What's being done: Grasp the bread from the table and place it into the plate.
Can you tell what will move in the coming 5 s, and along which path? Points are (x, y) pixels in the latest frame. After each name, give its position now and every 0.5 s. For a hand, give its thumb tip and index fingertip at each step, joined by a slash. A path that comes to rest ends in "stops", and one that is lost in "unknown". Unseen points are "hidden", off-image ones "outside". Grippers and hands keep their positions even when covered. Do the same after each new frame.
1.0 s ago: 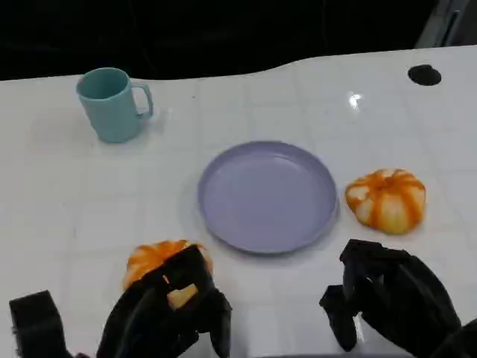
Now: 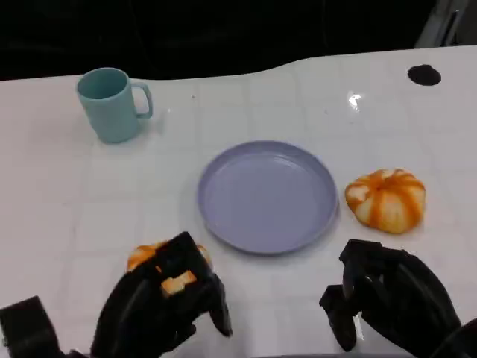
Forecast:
orange striped bread roll: (168, 277) (168, 277) (168, 277) (168, 277) (169, 275) (170, 273) (163, 258) (166, 215) (199, 174) (239, 176) (254, 190)
left robot hand: (228, 334)/(213, 277) (217, 311)/(222, 233) (189, 307)/(212, 216) (171, 318)/(200, 231) (171, 316)/(194, 243) (172, 306)/(185, 248) (162, 292)/(175, 241) (156, 256)/(176, 207) (182, 219)/(206, 170) (218, 214)/(245, 172) (232, 221)/(263, 179)

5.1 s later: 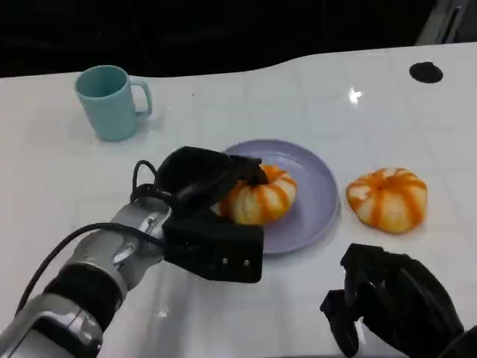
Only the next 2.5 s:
orange striped bread roll: (256, 192) (275, 213) stops
left robot hand: (233, 222)/(266, 181) (245, 223)/(269, 161) (248, 226)/(263, 168) (241, 248)/(243, 228) (236, 299)/(226, 275) (233, 349)/(223, 291)

